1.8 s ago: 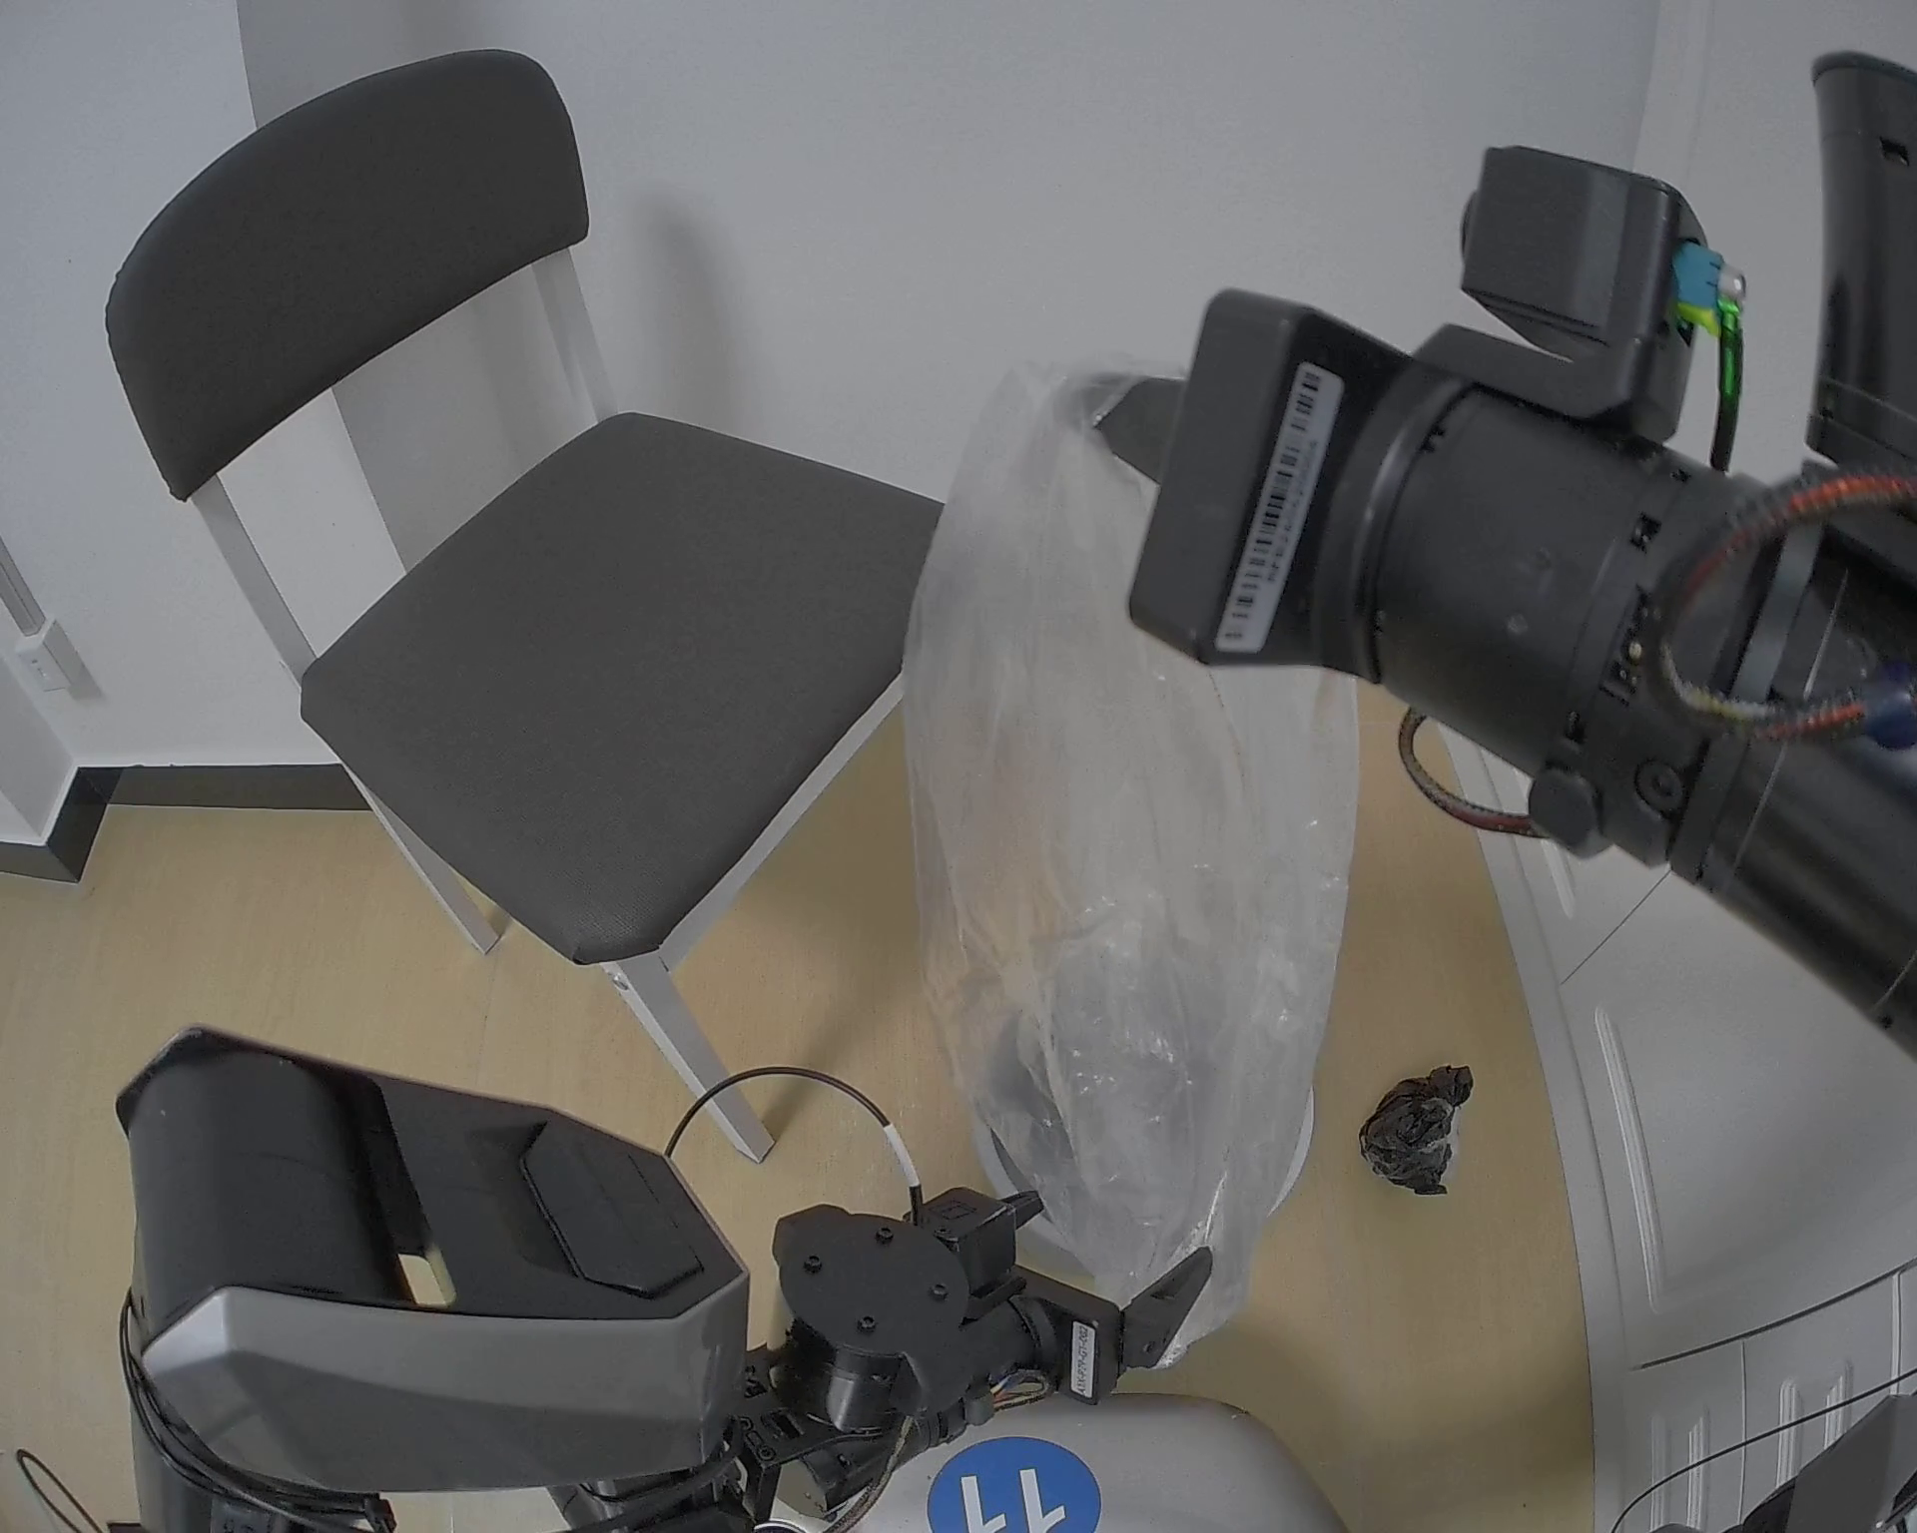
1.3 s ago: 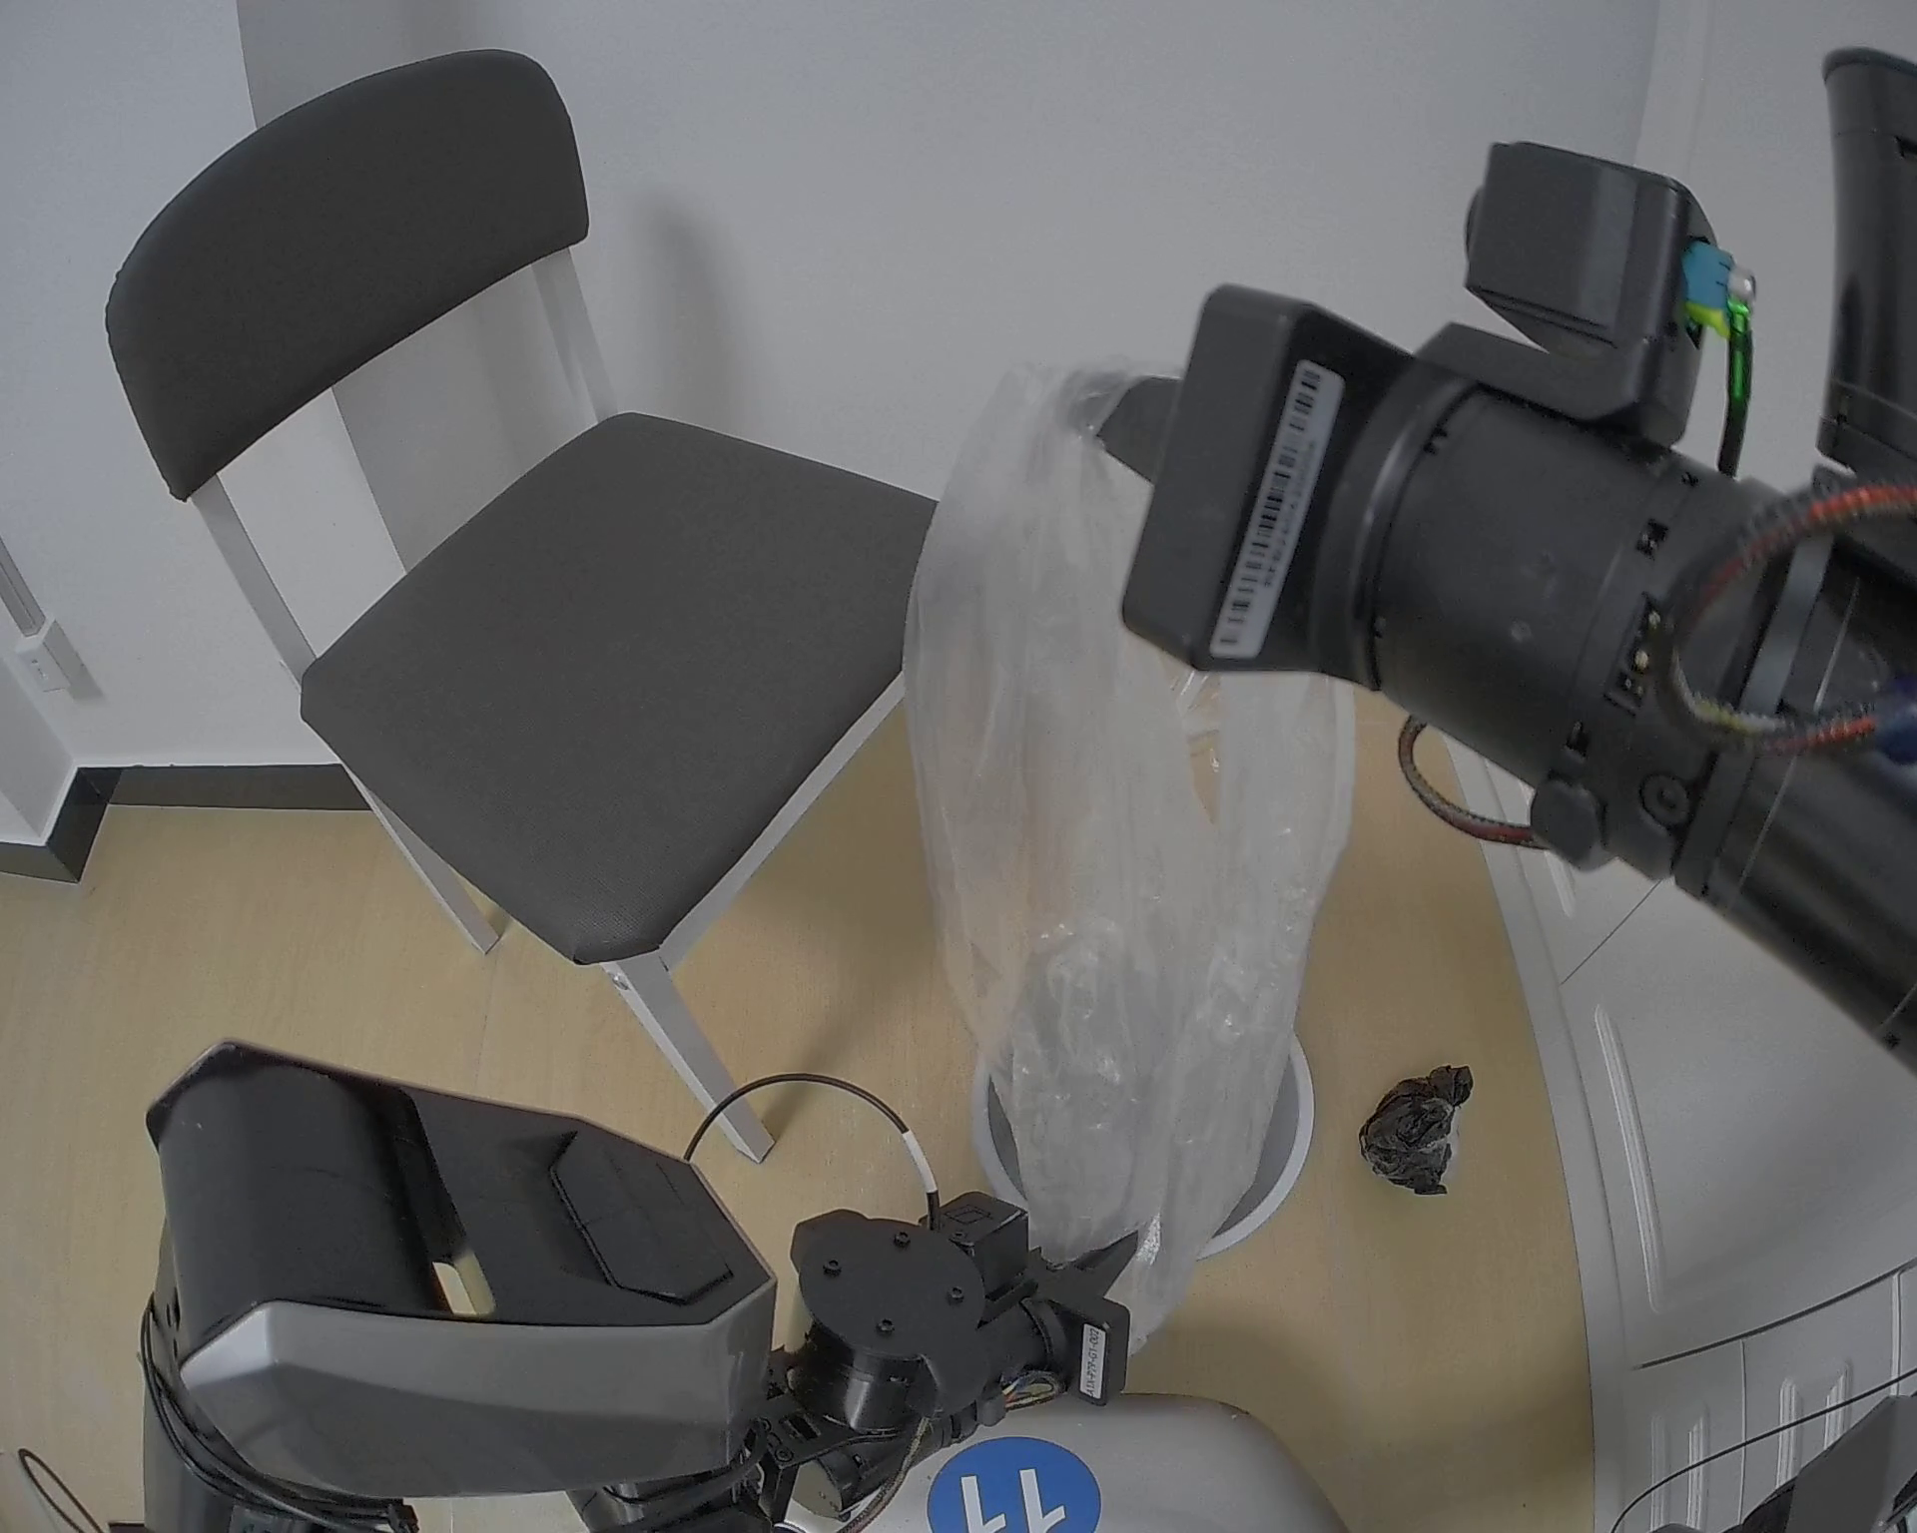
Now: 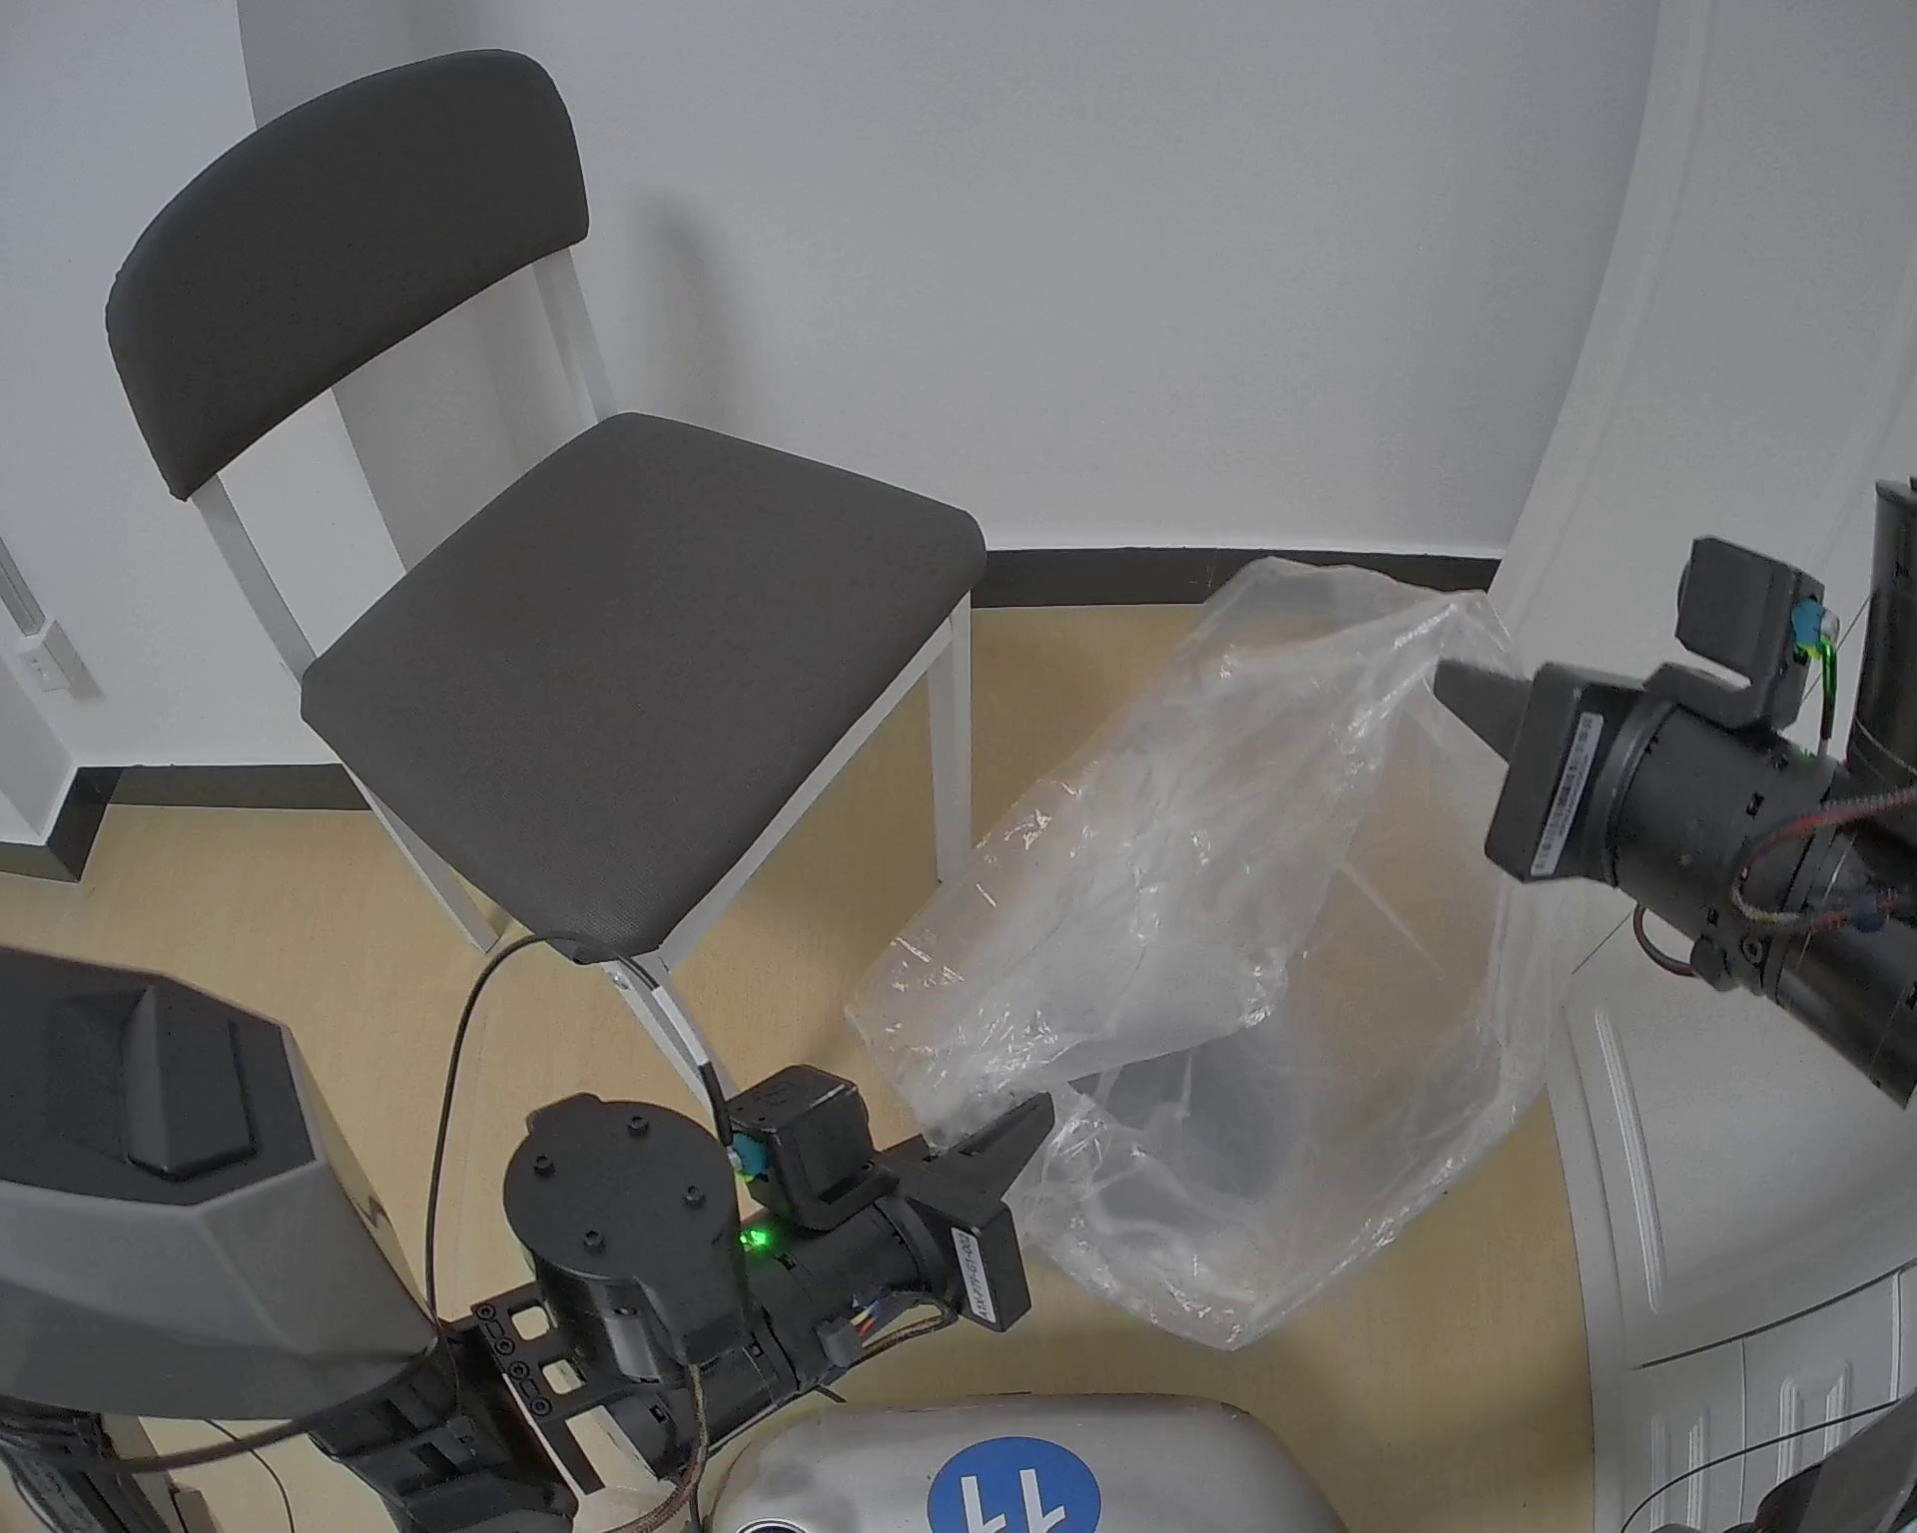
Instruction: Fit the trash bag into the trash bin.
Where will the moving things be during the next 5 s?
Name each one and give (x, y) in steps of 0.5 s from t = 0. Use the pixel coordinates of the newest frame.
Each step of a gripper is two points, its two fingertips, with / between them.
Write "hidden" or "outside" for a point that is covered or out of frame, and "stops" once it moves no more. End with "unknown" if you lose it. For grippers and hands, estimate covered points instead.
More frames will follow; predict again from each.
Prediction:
clear plastic trash bag: (1234, 955) (1249, 1024) (1270, 1075) (1264, 1093) (1264, 1084) (1252, 1078) (1242, 1075) (1231, 1072) (1199, 1068) (1180, 1054) (1228, 1075)
robot's left gripper: (1033, 1110)/(1043, 1112) (1009, 1049)/(1020, 1052) (996, 1030)/(1007, 1032) (989, 1009)/(1000, 1011) (977, 1001)/(988, 1004) (968, 989)/(978, 991) (969, 992)/(980, 994) (964, 970)/(975, 972) (961, 982)/(972, 984) (990, 944)/(1000, 945) (1092, 1005)/(1102, 1006)
robot's right gripper: (1445, 681)/(1455, 682) (1529, 828)/(1538, 826) (1586, 983)/(1593, 979) (1579, 1031)/(1586, 1026) (1590, 1030)/(1597, 1025) (1584, 1033)/(1592, 1028) (1575, 1039)/(1582, 1034) (1564, 1058)/(1572, 1053) (1494, 1032)/(1503, 1027) (1425, 1006)/(1433, 1001) (1344, 986)/(1352, 980)

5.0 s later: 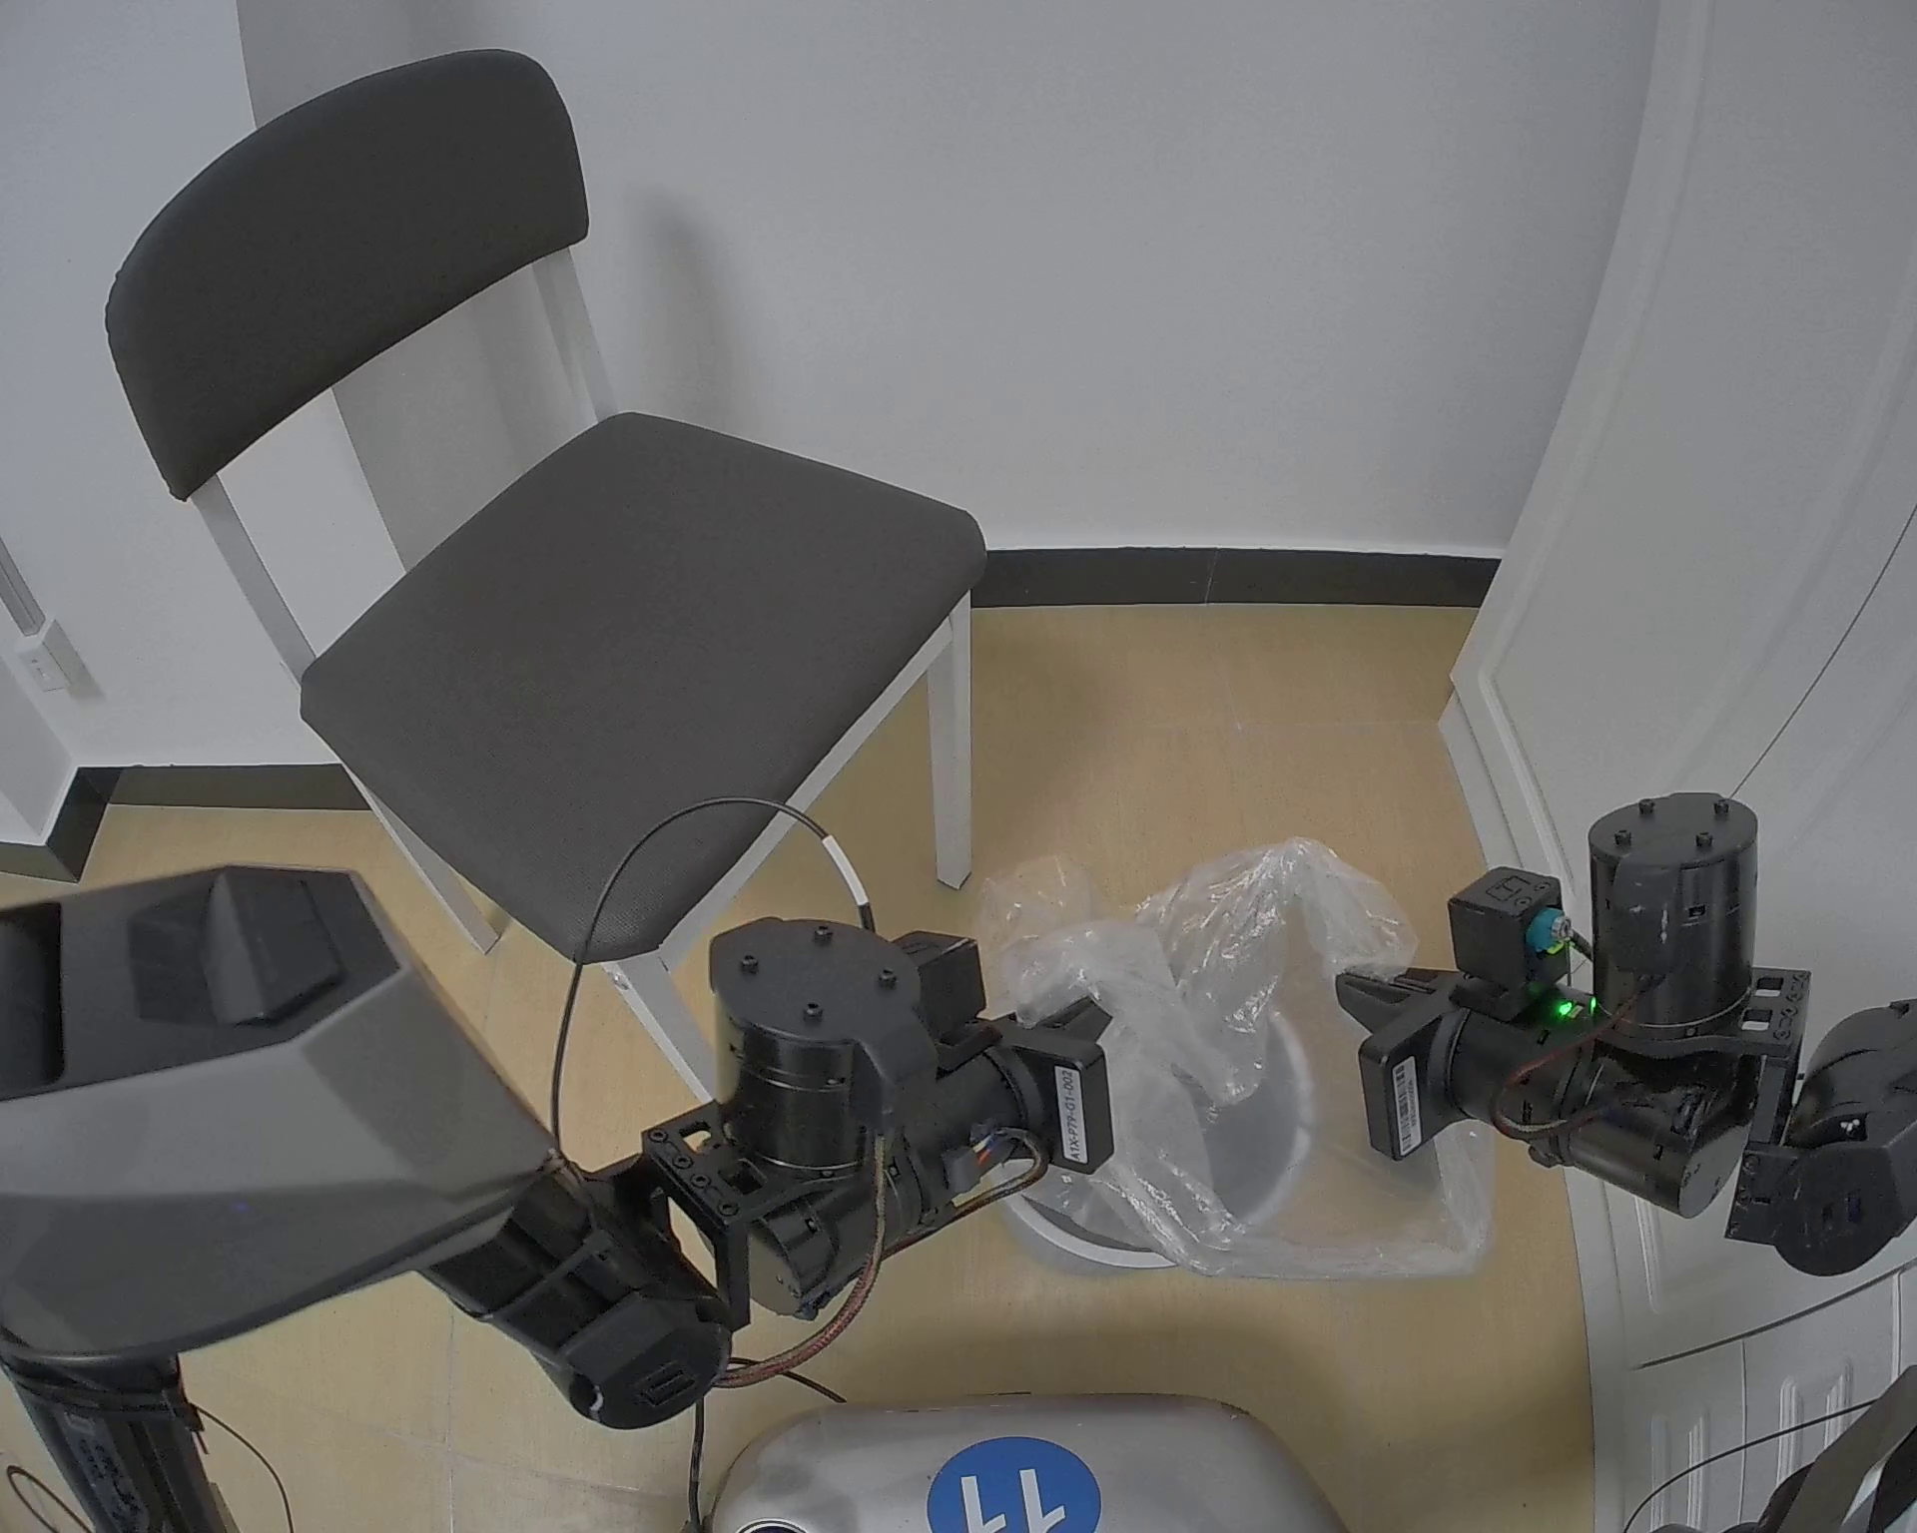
clear plastic trash bag: (1228, 1075) (1210, 1081) (1186, 1064) (1169, 1051) (1169, 1043) (1174, 1036) (1171, 1033) (1165, 1027) (1164, 1034) stops
robot's left gripper: (1092, 1005)/(1102, 1006) (1094, 1027)/(1103, 1029) (1040, 1000)/(1048, 1000) (1045, 976)/(1053, 976) (1065, 973)/(1072, 973) (1064, 963)/(1072, 963) (1064, 956)/(1072, 956) (1055, 945)/(1063, 944) (1055, 953)/(1062, 952) (1049, 977)/(1056, 976) (1042, 978)/(1050, 978)
robot's right gripper: (1344, 986)/(1352, 980) (1292, 989)/(1300, 984) (1249, 980)/(1257, 978) (1259, 993)/(1266, 991) (1265, 974)/(1273, 972) (1262, 948)/(1270, 947) (1257, 954)/(1264, 953) (1252, 942)/(1260, 941) (1239, 951)/(1246, 950) (1257, 996)/(1264, 995) (1278, 983)/(1286, 981)

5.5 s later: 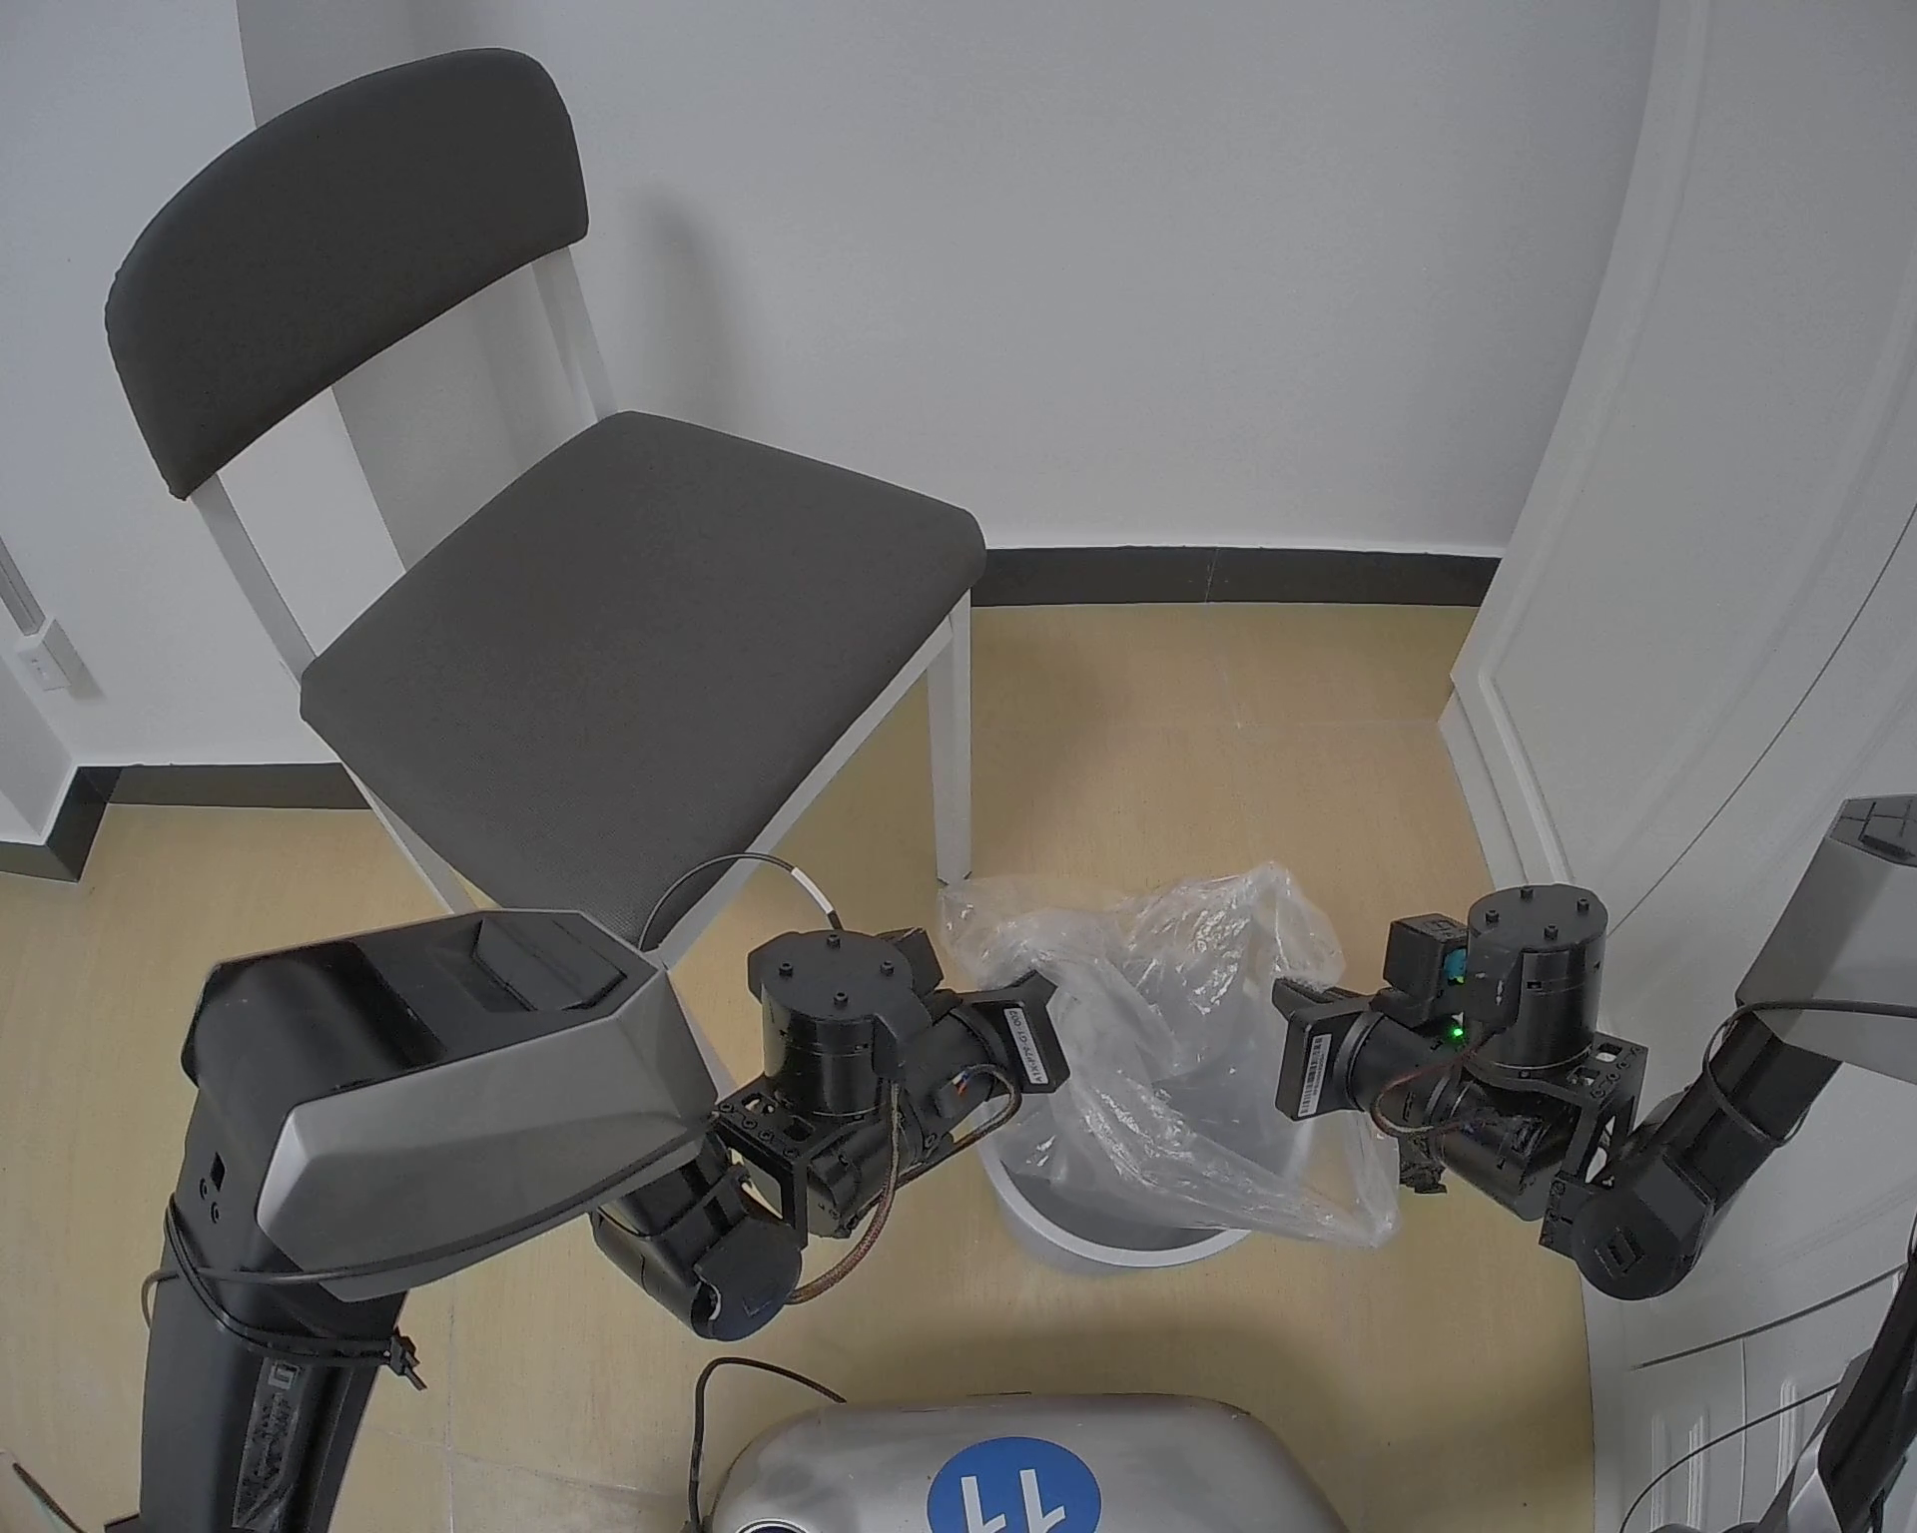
robot's left gripper: (1041, 977)/(1049, 976) (1040, 975)/(1048, 975) (1040, 975)/(1048, 975) (1040, 976)/(1048, 975) (1040, 975)/(1048, 975) (1017, 992)/(1024, 992) (1008, 980)/(1016, 980) (1068, 1015)/(1075, 1015) (1074, 1064)/(1081, 1064) (1004, 1057)/(1011, 1057) (918, 1081)/(926, 1082)
robot's right gripper: (1280, 990)/(1287, 989) (1279, 991)/(1286, 990) (1280, 993)/(1288, 991) (1281, 992)/(1288, 991) (1285, 994)/(1293, 993) (1322, 1003)/(1329, 1001) (1309, 955)/(1316, 955) (1267, 916)/(1274, 916) (1272, 901)/(1279, 901) (1277, 953)/(1284, 953) (1414, 942)/(1420, 941)

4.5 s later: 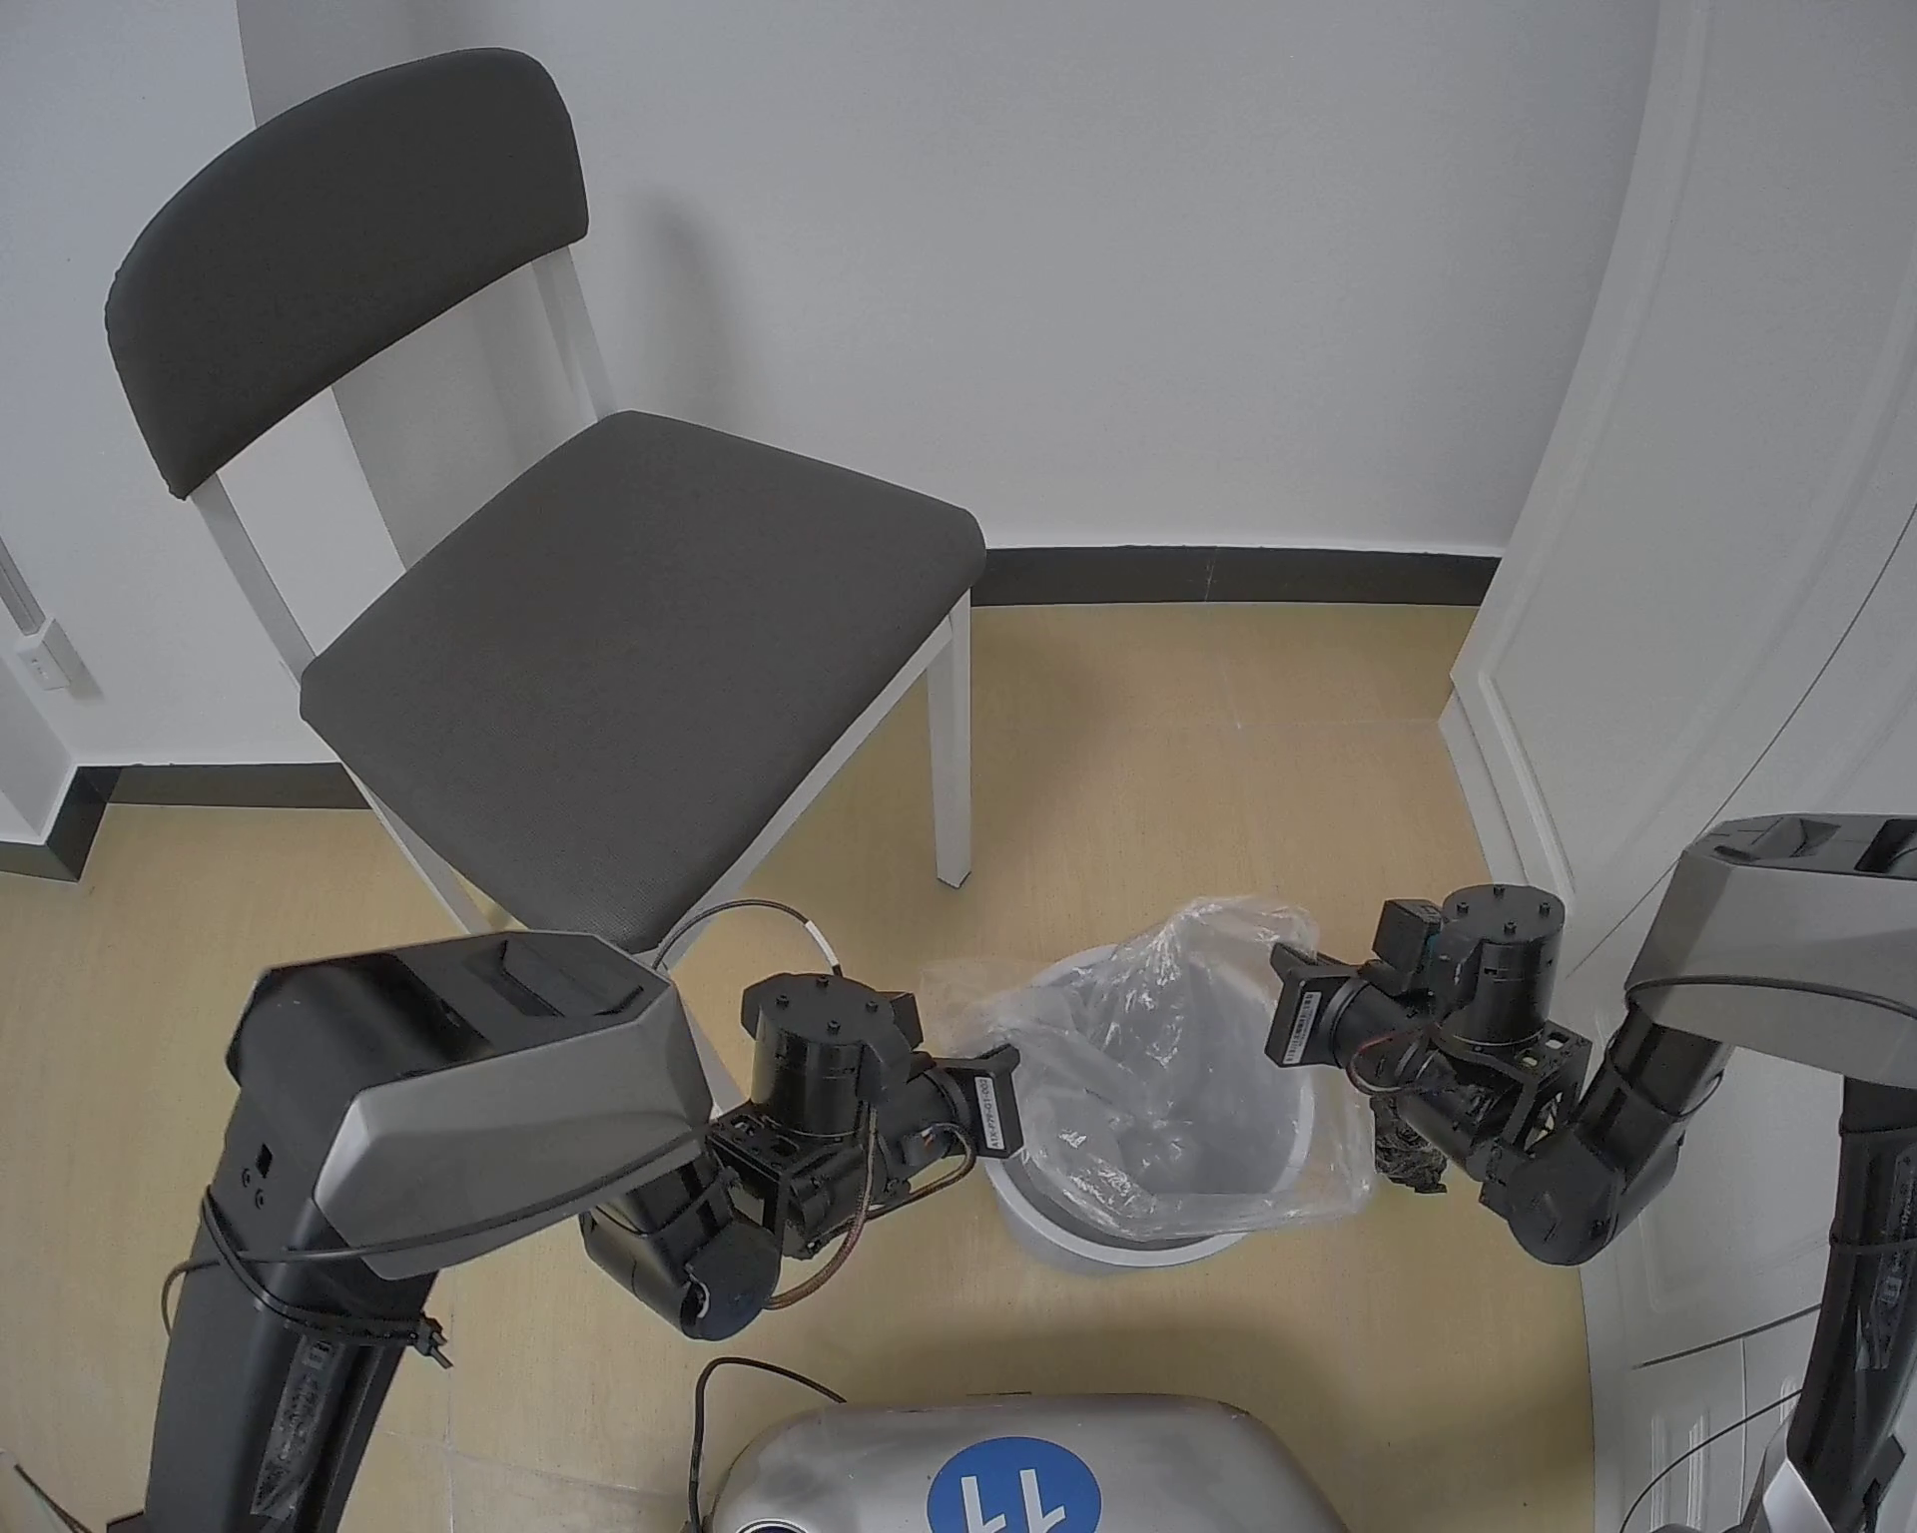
clear plastic trash bag: (1159, 1075) (1162, 1065) (1157, 1094) (1155, 1128) (1154, 1160) (1148, 1163) (1138, 1136) stops
robot's left gripper: (1004, 1057)/(1011, 1057) (918, 1081)/(926, 1082) (903, 1108)/(911, 1109) (911, 1139)/(918, 1140) (891, 1181)/(899, 1183) (889, 1153)/(896, 1154) (906, 1124)/(913, 1126) (905, 1136)/(912, 1137) (908, 1126)/(915, 1127) (907, 1127)/(915, 1128) (888, 1130)/(933, 1139)
robot's right gripper: (1277, 953)/(1284, 953) (1414, 942)/(1420, 941) (1437, 993)/(1444, 991) (1412, 1080)/(1419, 1077) (1439, 1133)/(1445, 1129) (1414, 1139)/(1420, 1135) (1353, 1113)/(1359, 1110) (1346, 1129)/(1352, 1126) (1292, 1158)/(1406, 1100) (1298, 1139)/(1388, 1090) (1332, 1105)/(1407, 1067)

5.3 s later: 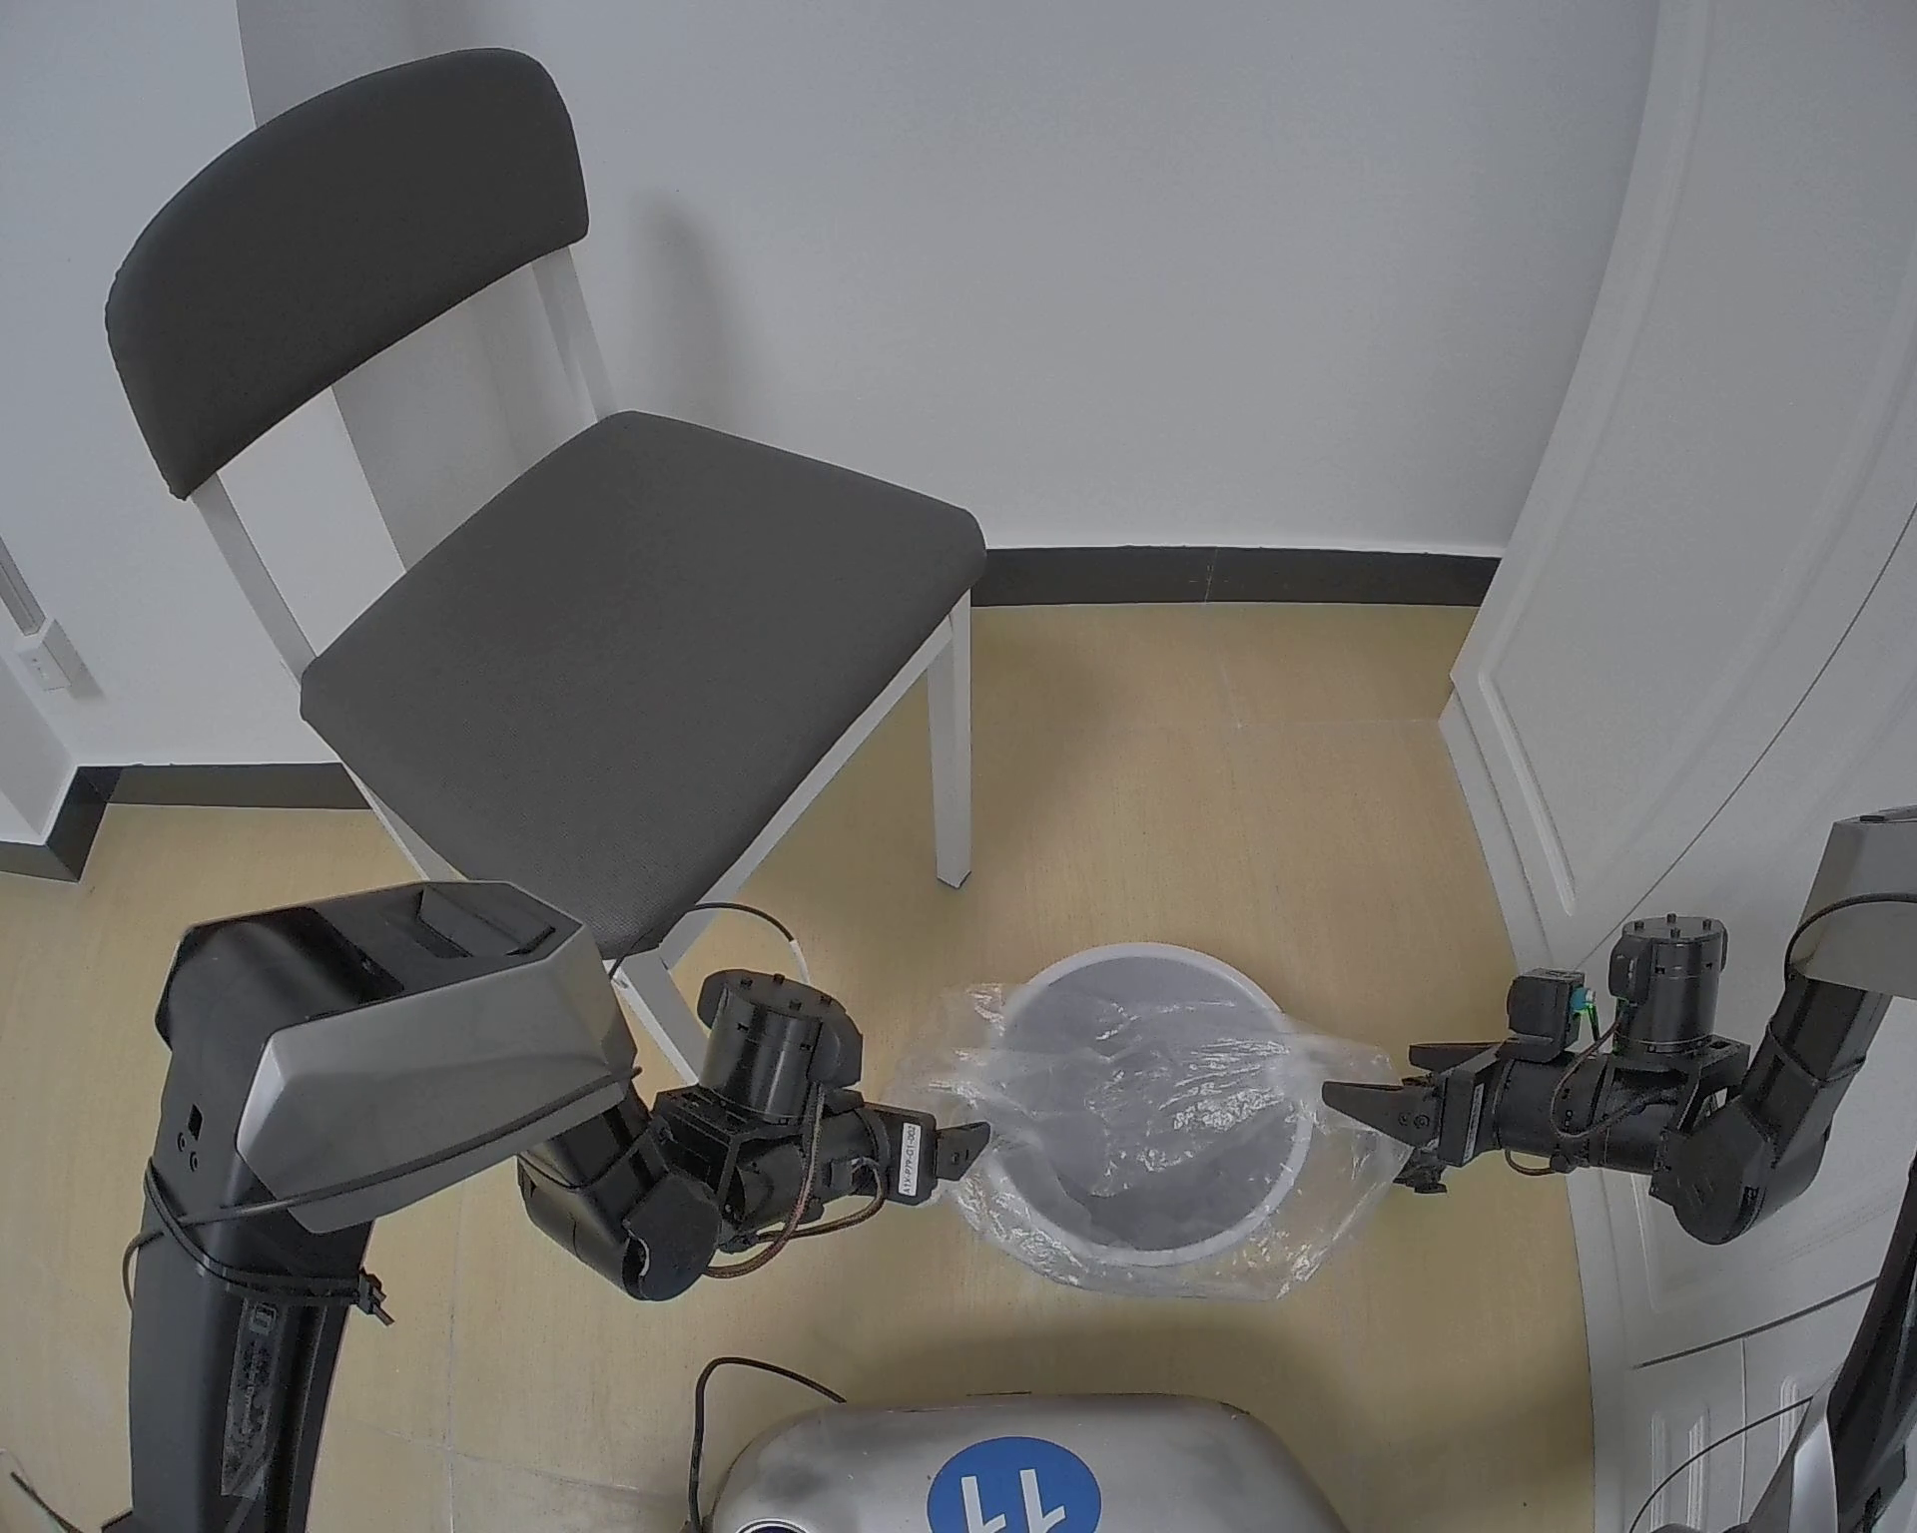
robot's left gripper: (848, 1110)/(978, 1135) (832, 1097)/(965, 1123) (811, 1113)/(949, 1139) (806, 1081)/(950, 1106) (809, 1077)/(953, 1102) (814, 1080)/(959, 1107) (820, 1078)/(968, 1107) (820, 1072)/(969, 1101) (814, 1064)/(964, 1093) stops
robot's right gripper: (1331, 1094)/(1413, 1057) (1318, 1095)/(1403, 1055) (1307, 1072)/(1412, 1032) (1291, 1070)/(1406, 1018) (1286, 1075)/(1402, 1021) (1284, 1078)/(1401, 1022) (1290, 1079)/(1410, 1017) (1275, 1084)/(1396, 1016) (1196, 1070)/(1306, 972) (1226, 1087)/(1282, 949) (1220, 1145)/(1270, 1008)

